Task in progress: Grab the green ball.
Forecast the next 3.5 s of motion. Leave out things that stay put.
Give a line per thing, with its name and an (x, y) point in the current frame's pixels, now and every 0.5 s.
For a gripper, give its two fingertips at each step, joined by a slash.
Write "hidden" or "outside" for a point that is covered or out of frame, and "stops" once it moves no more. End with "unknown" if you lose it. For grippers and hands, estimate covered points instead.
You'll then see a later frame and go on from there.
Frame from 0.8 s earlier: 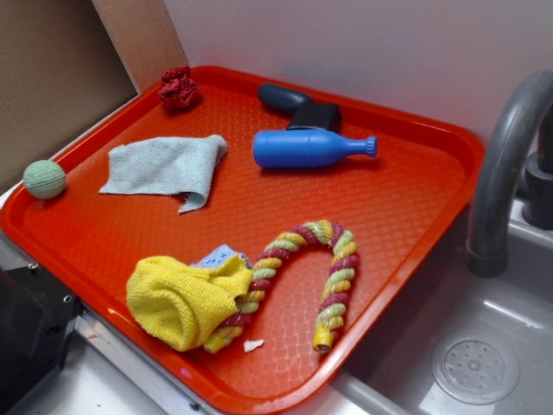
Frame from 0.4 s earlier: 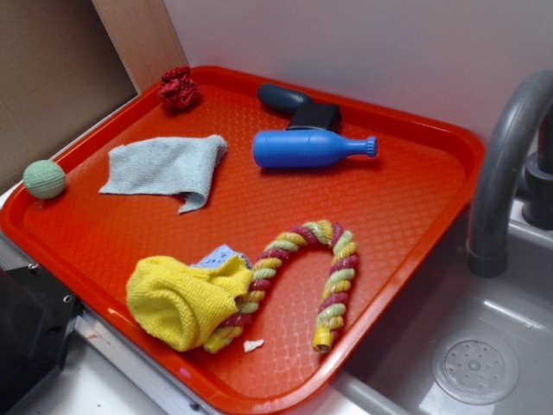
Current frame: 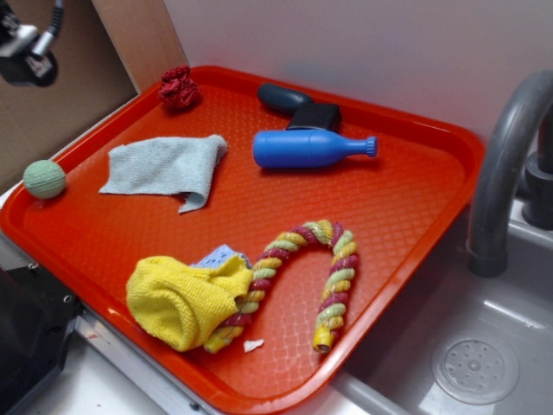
green ball: (44, 179) (44, 179) (44, 179) (44, 179) (44, 179) (44, 184) (39, 186) (23, 139)
robot's right gripper: outside/(34, 67) outside/(61, 114) (6, 143)/(66, 136) (7, 141)/(66, 135) (15, 162)/(66, 161) (27, 175)/(57, 174) (27, 178)/(53, 176) (20, 138)/(45, 137)

